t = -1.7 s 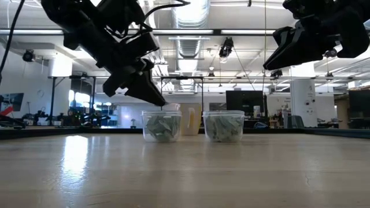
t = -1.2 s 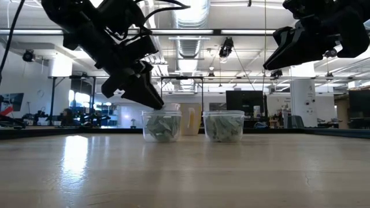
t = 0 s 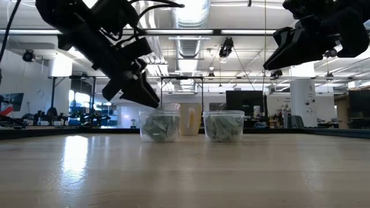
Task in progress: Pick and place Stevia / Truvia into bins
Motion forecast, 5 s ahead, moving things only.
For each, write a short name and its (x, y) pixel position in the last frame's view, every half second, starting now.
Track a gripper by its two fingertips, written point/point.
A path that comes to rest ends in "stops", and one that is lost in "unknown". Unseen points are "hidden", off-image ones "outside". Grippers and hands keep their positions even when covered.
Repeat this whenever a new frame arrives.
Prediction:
robot's left gripper: (157, 101)/(156, 106) (160, 106)/(158, 110) (162, 86)/(162, 89) (156, 27)/(156, 26) (128, 16)/(127, 14) (106, 15)/(103, 12) (89, 14)/(86, 11) (89, 17)/(85, 15) (89, 20)/(85, 17) (90, 32)/(87, 30) (94, 44)/(90, 42)
robot's right gripper: (267, 68)/(265, 68) (267, 68)/(265, 68) (264, 63)/(262, 63) (258, 30)/(256, 31) (270, 24)/(268, 26) (284, 14)/(282, 16) (301, 8)/(298, 9) (304, 18)/(301, 20) (302, 26)/(299, 28) (289, 45)/(287, 47) (290, 49)/(288, 50)

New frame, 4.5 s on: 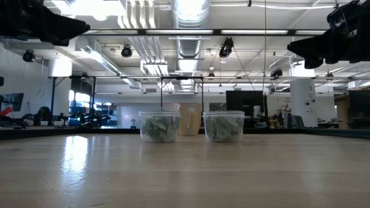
robot's left gripper: (90, 32)/(87, 30) (94, 44)/(90, 42) (95, 44)/(92, 42) (95, 54)/(92, 52) (95, 59)/(92, 58) (95, 61)/(92, 60) (95, 61)/(92, 60) (95, 58)/(92, 57) stops
robot's right gripper: (289, 45)/(287, 47) (290, 49)/(288, 50) (290, 49)/(288, 50) (290, 54)/(288, 56) (289, 59)/(287, 60) (289, 63)/(287, 64) stops

